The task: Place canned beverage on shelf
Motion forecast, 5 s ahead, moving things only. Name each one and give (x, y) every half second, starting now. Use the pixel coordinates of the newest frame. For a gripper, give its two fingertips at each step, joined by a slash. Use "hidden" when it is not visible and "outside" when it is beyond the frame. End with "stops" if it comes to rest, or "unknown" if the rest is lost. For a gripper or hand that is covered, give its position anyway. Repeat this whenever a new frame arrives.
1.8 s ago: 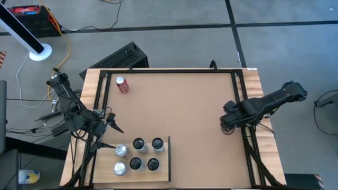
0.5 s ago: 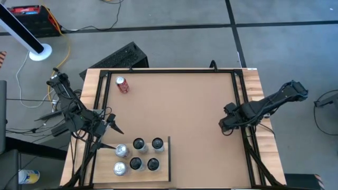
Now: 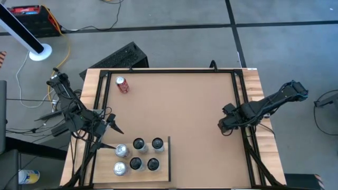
red soda can: hidden (211, 130) (194, 123) (176, 117) (168, 117) (163, 117) (157, 110) (154, 105) (153, 105) (139, 108) (122, 113)
robot's left gripper: (124, 135)/(116, 149) (124, 135)/(117, 148) (125, 132)/(118, 146) (128, 126)/(122, 141) (140, 112)/(135, 126) (155, 109)/(150, 123) (159, 105)/(155, 117) (158, 103)/(155, 115) (158, 105)/(155, 115) (151, 94)/(150, 105) (129, 108)/(124, 119)
robot's right gripper: (224, 126)/(234, 120) (210, 129)/(217, 122) (195, 124)/(201, 114) (177, 121)/(180, 110) (172, 117)/(174, 104) (166, 125)/(166, 111) (161, 114)/(161, 101) (158, 108)/(158, 95) (157, 109)/(157, 95) (160, 107)/(161, 92) (159, 116)/(160, 100)

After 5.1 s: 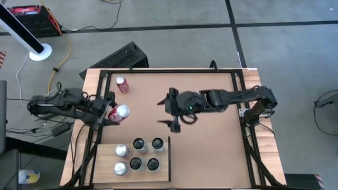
red soda can: (119, 113) (116, 139) (104, 165) (108, 163) (114, 152) (120, 141) (123, 136) (125, 137) (129, 136) stops
robot's left gripper: (126, 111)/(121, 123) (124, 137)/(115, 148) (113, 160)/(105, 173) (113, 156)/(110, 170) (117, 143)/(118, 157) (122, 131)/(124, 145) (128, 130)/(130, 143) (129, 132)/(130, 145) (133, 128)/(134, 141) (136, 130)/(136, 143) (136, 129)/(136, 143)
robot's right gripper: (157, 121)/(157, 105) (141, 140)/(141, 121) (143, 148)/(142, 130) (138, 157)/(135, 138) (132, 159)/(128, 140) (130, 152)/(127, 133) (130, 150)/(127, 132) (130, 143)/(130, 125) (130, 141)/(130, 123) (130, 142)/(130, 124) (129, 145)/(128, 126)

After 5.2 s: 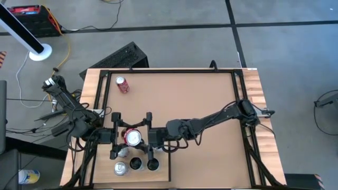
red soda can: (132, 137) (132, 135) (133, 131) (134, 127) (134, 128) (134, 129) (134, 129) (133, 127) (130, 122) (127, 117) (121, 128)
robot's left gripper: (137, 128)/(137, 142) (136, 124)/(136, 143) (122, 121)/(120, 141) (134, 118)/(131, 138) (143, 123)/(139, 141) (141, 123)/(138, 140) (141, 123)/(138, 136) (141, 121)/(139, 134) (139, 118)/(137, 131) (132, 110)/(132, 124) (126, 108)/(125, 122)
robot's right gripper: (129, 144)/(128, 126) (130, 142)/(129, 127) (132, 135)/(131, 121) (132, 132)/(132, 118) (133, 133)/(133, 119) (133, 134)/(133, 120) (133, 135)/(133, 121) (133, 135)/(132, 118) (133, 133)/(132, 117) (138, 121)/(138, 106) (145, 109)/(146, 94)

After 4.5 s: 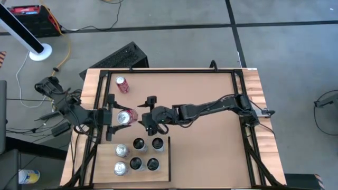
red soda can: (127, 117) (121, 128) (114, 139) (108, 150) (103, 163) (103, 157) (103, 151) (104, 150) (106, 150) (106, 150) (105, 153)
robot's left gripper: (132, 110)/(132, 124) (126, 108)/(125, 122) (123, 121)/(119, 135) (117, 143)/(113, 156) (110, 158)/(106, 172) (108, 157)/(106, 171) (107, 136)/(105, 149) (108, 139)/(106, 151) (111, 142)/(109, 153) (112, 145)/(110, 157) (113, 145)/(110, 160)
robot's right gripper: (138, 121)/(138, 106) (145, 109)/(146, 94) (161, 95)/(165, 81) (178, 106)/(182, 92) (181, 113)/(185, 99) (178, 115)/(182, 102) stops

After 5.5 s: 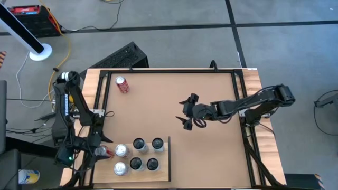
red soda can: (105, 153) (105, 153) (105, 153) (105, 153) (105, 153) (105, 154) (105, 158) (103, 165) (103, 166) (103, 168) (104, 171)
robot's left gripper: (113, 144)/(110, 158) (111, 138)/(107, 151) (112, 133)/(111, 136) (102, 131)/(102, 131) (101, 142)/(101, 142) (106, 145)/(106, 145) (108, 151)/(108, 151) (109, 159)/(109, 159) (103, 153)/(103, 153) (103, 159)/(103, 159) (105, 164)/(105, 164)

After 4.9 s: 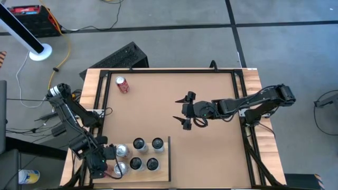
red soda can: (123, 85) (123, 85) (123, 85) (123, 85) (123, 85) (123, 85) (122, 86) (120, 90) (113, 107) (112, 130) hidden
robot's left gripper: (105, 163)/(105, 163) (105, 157)/(105, 157) (126, 113)/(126, 113) (123, 78)/(124, 78) (120, 73)/(126, 78) (118, 77)/(126, 84) (118, 79)/(125, 86) (117, 81)/(122, 86) (106, 101)/(113, 105) (105, 123)/(113, 128) (100, 139)/(109, 144)

